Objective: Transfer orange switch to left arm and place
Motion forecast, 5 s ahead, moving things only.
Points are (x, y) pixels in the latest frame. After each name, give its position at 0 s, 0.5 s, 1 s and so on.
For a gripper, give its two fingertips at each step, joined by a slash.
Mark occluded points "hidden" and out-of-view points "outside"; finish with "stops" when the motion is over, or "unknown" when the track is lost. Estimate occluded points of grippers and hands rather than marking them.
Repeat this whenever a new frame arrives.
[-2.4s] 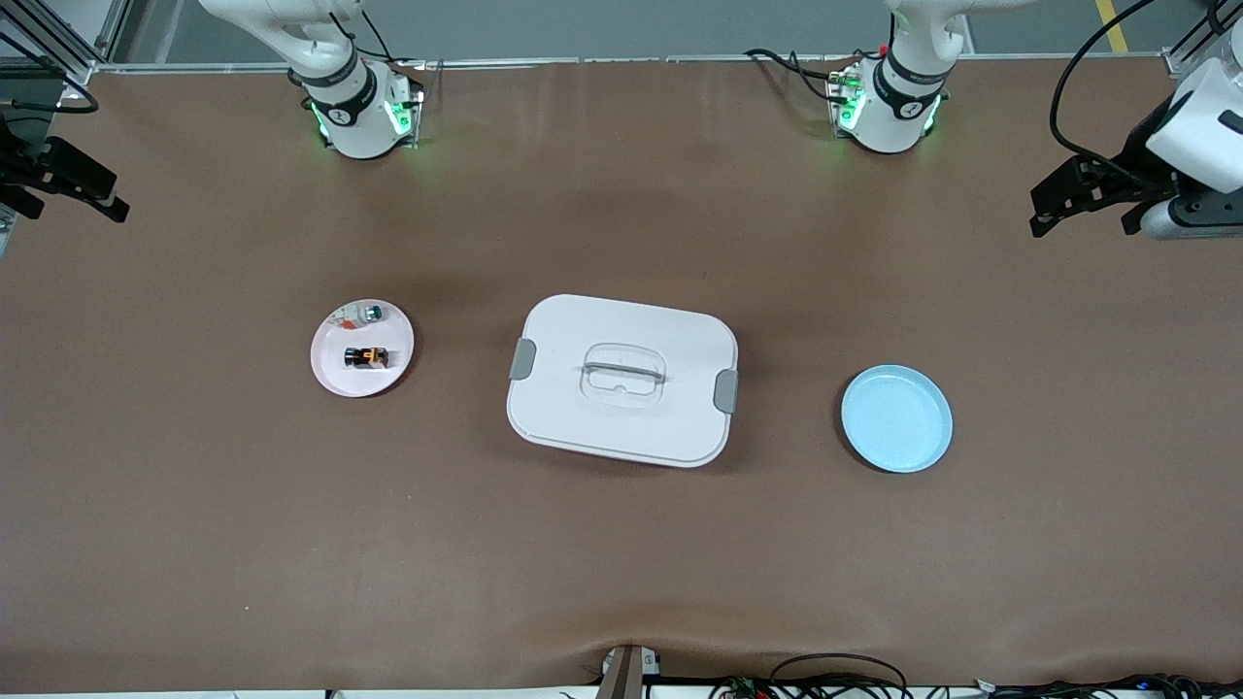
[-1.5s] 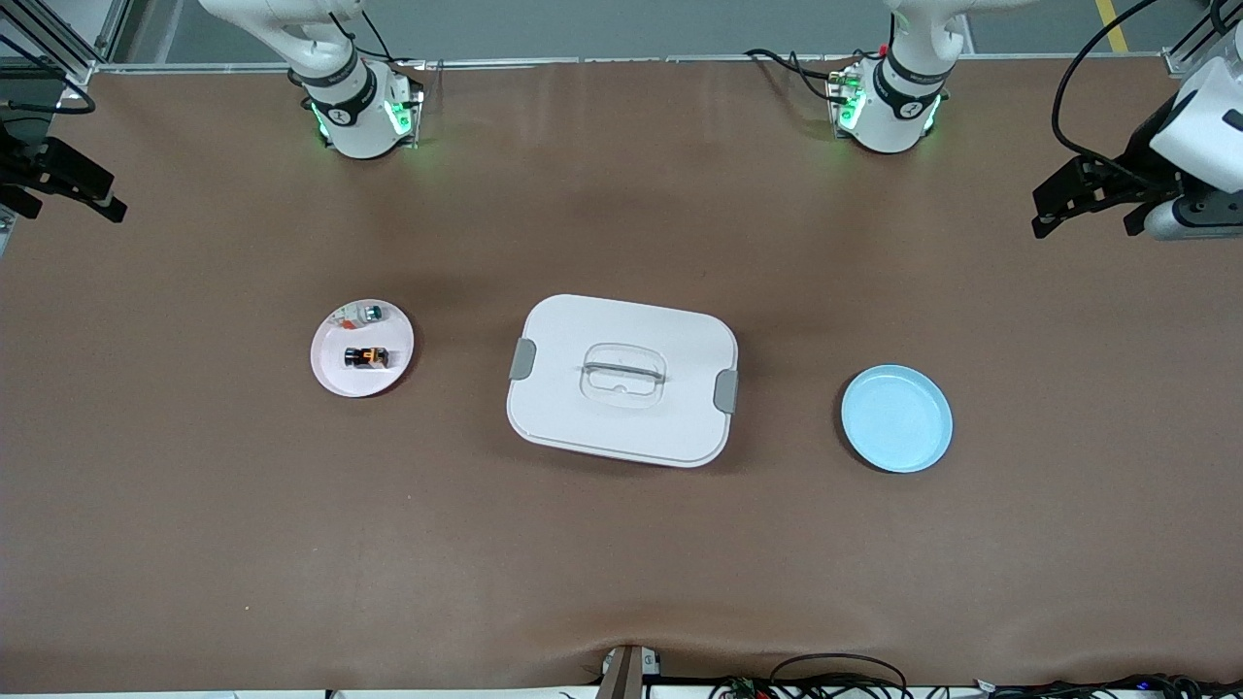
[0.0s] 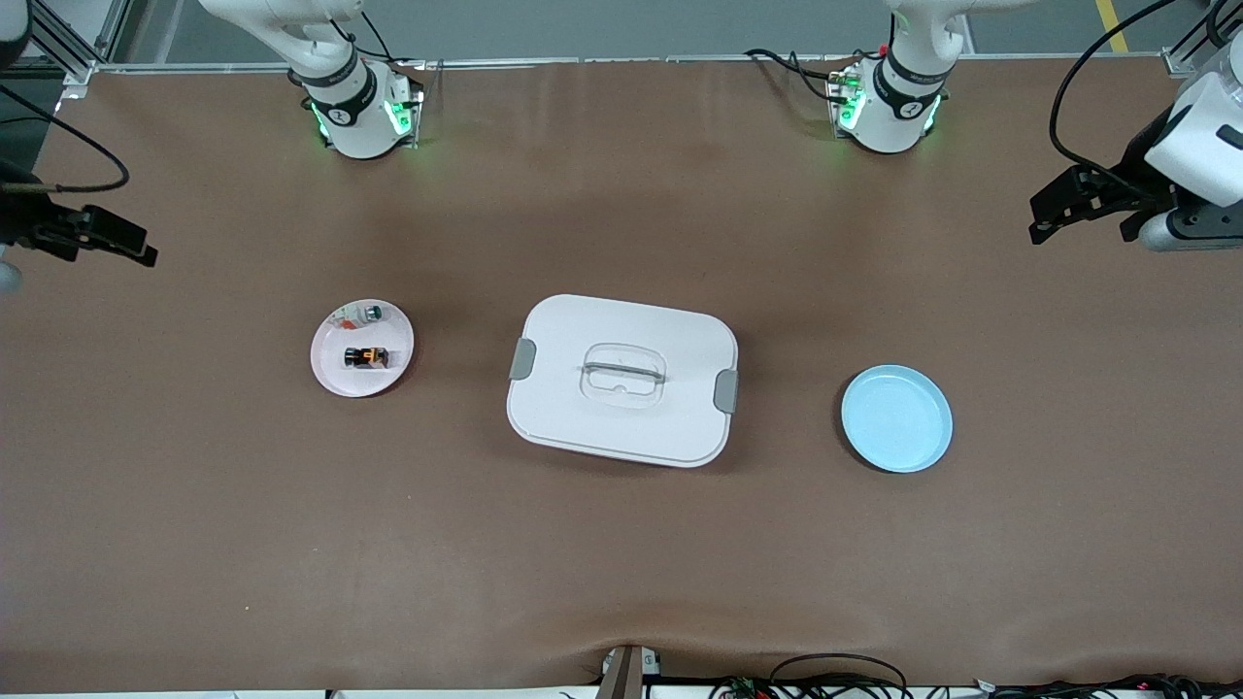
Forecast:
robot's right gripper: (81, 255)/(153, 260) (188, 291)/(253, 295) (254, 316)/(315, 315) (291, 329)/(346, 327) (333, 349)/(384, 346) (339, 354)/(390, 349) (332, 356)/(383, 352) (333, 356)/(383, 352) (333, 358)/(384, 354) (339, 357)/(381, 354) (334, 354)/(372, 353)

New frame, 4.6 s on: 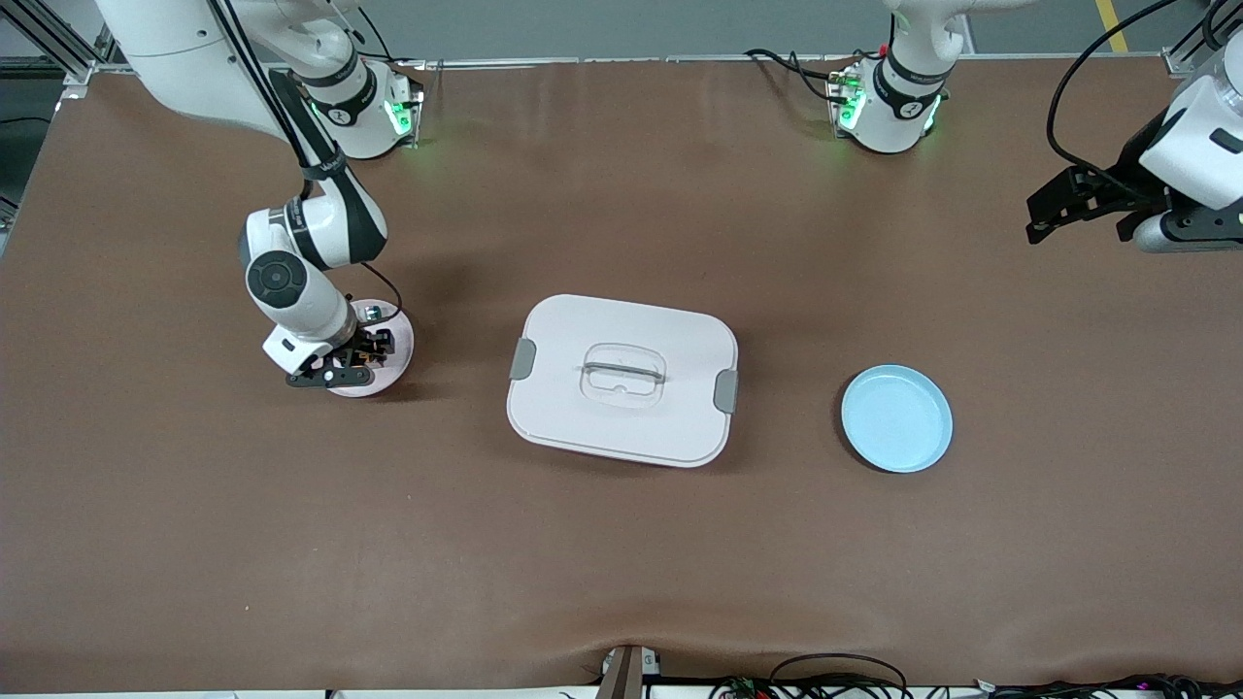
orange and black switch: (365, 357) (363, 347) (377, 337) (433, 325) (497, 312) (562, 321) (628, 333) (679, 340) (694, 334) (709, 329) (717, 328)
robot's left gripper: (1033, 237)/(1115, 234) (1030, 237)/(1113, 235) (1022, 236)/(1105, 235) (976, 231)/(1059, 236) (906, 228)/(982, 245) (828, 226)/(888, 254) (807, 225)/(859, 255) (756, 255)/(806, 284) (737, 277)/(786, 304) (720, 291)/(768, 317) (717, 302)/(764, 327)
robot's right gripper: (340, 357)/(379, 355) (331, 352)/(369, 352) (340, 328)/(380, 336) (394, 304)/(431, 325) (478, 275)/(507, 309) (565, 276)/(583, 324) (655, 299)/(660, 351) (691, 308)/(689, 362) (717, 299)/(711, 354) (724, 292)/(717, 348) (731, 285)/(723, 342)

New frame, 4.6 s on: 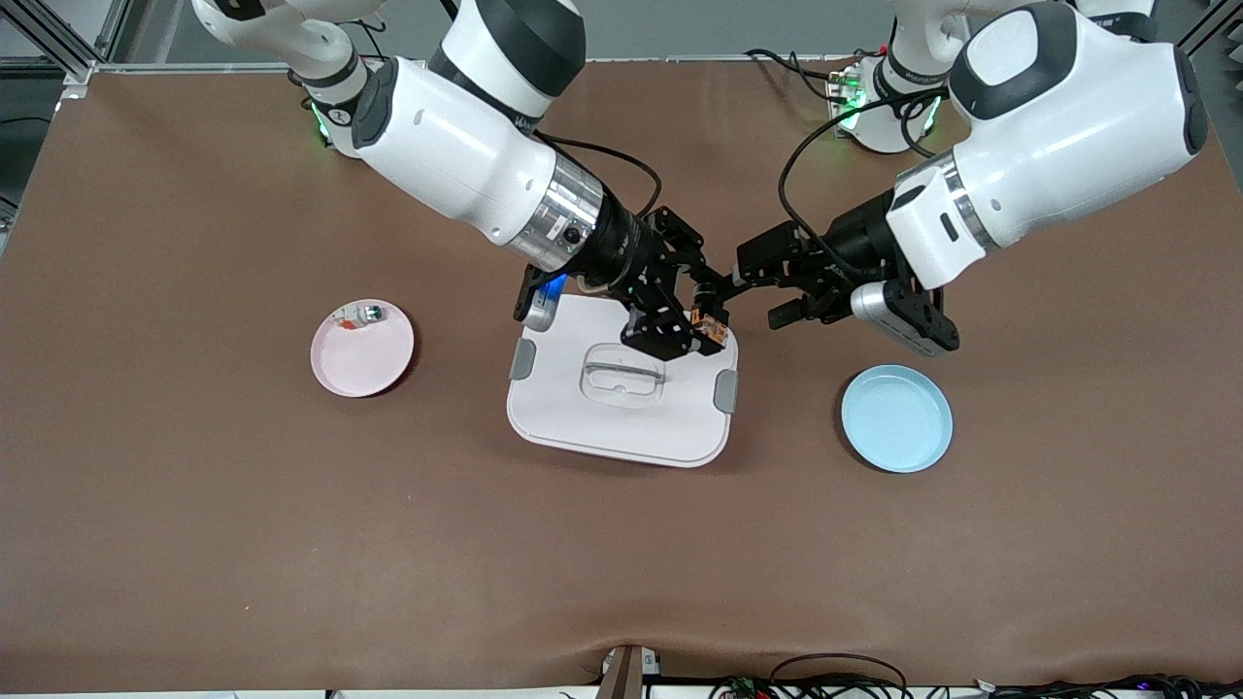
orange and black switch: (711, 328) (718, 328) (724, 328) (728, 328) (728, 328) (733, 331) (748, 341) (782, 351) (845, 355) (895, 367) (915, 390)
robot's left gripper: (720, 293)/(768, 319) (715, 302)/(761, 327) (697, 302)/(742, 325) (693, 308)/(727, 326) (695, 314)/(720, 327) (697, 315)/(722, 328) (710, 323)/(735, 338) (748, 336)/(774, 351) (832, 339)/(856, 359) (895, 350)/(914, 373) (919, 382)/(932, 406)
robot's right gripper: (724, 292)/(717, 348) (732, 283)/(725, 340) (740, 292)/(731, 349) (743, 292)/(735, 349) (745, 291)/(736, 348) (746, 291)/(737, 349) (739, 285)/(725, 361) (675, 291)/(678, 364) (557, 287)/(590, 346) (419, 279)/(476, 314) (261, 288)/(332, 299)

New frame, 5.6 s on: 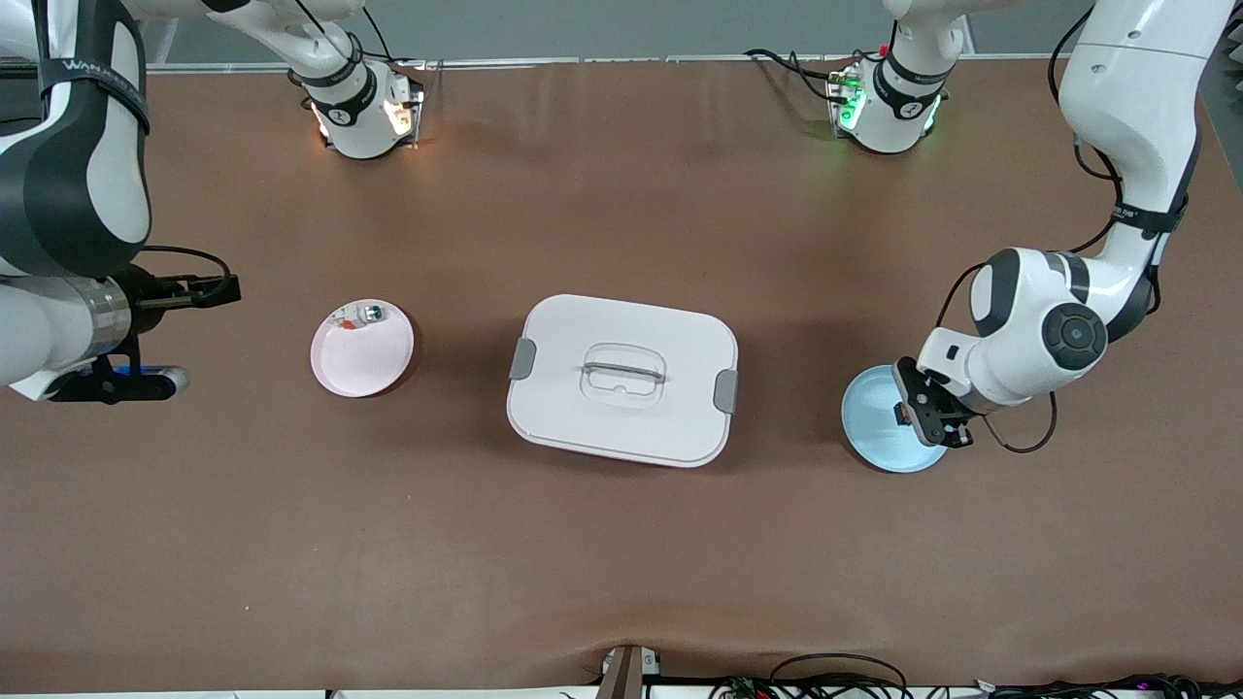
robot's left gripper: (911, 405)/(921, 428) (902, 409)/(910, 432) (895, 409)/(902, 431) (891, 411)/(899, 435) (898, 404)/(916, 453) (935, 392)/(967, 443) (964, 363)/(1021, 405) (990, 328)/(1066, 347) (1027, 289)/(1109, 294) (1063, 251)/(1154, 253) (1071, 223)/(1164, 223)
robot's right gripper: (158, 282)/(233, 282) (143, 278)/(218, 279) (141, 300)/(216, 302) (136, 295)/(210, 300) (127, 307)/(200, 316) (117, 305)/(192, 314) (82, 289)/(159, 306) (72, 291)/(151, 306) (77, 281)/(158, 285) (68, 276)/(149, 281) (63, 277)/(142, 286)

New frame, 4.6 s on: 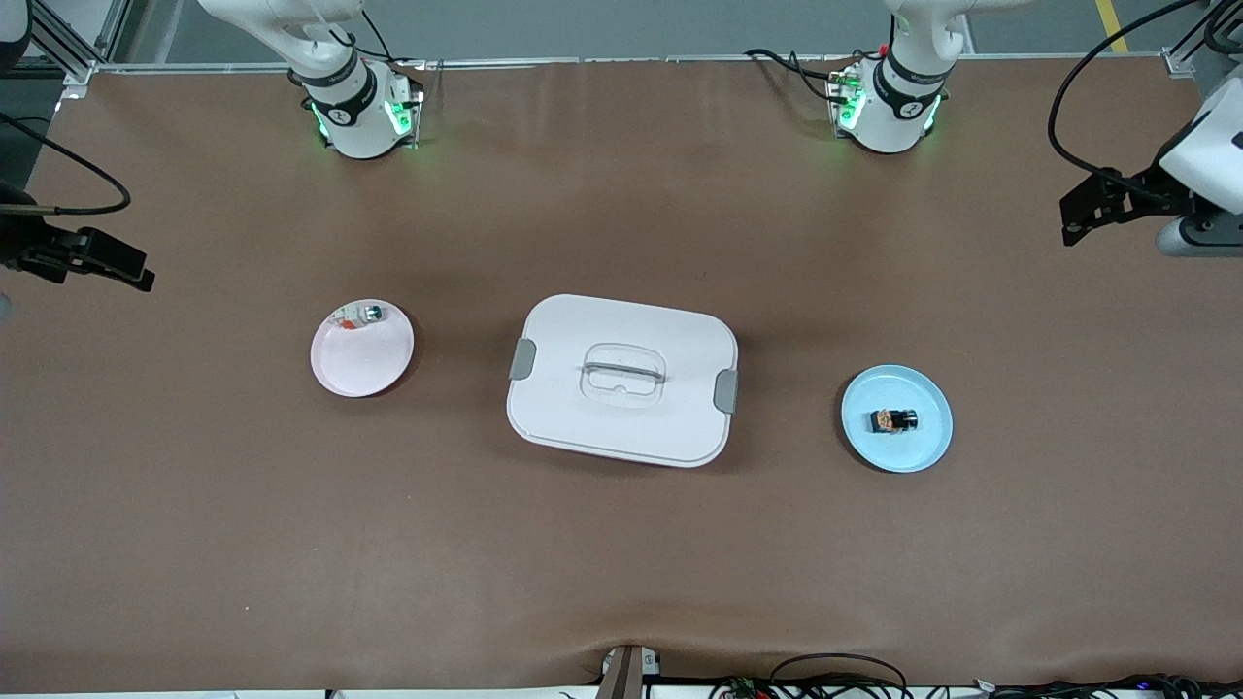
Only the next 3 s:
robot's left gripper: (1068, 239)/(1160, 240) (1069, 222)/(1160, 222) (1061, 215)/(1150, 216) (1061, 215)/(1149, 213) (1058, 201)/(1144, 200) stops
robot's right gripper: (69, 276)/(148, 283) (66, 275)/(144, 284) (74, 254)/(148, 263) (82, 229)/(156, 238) stops

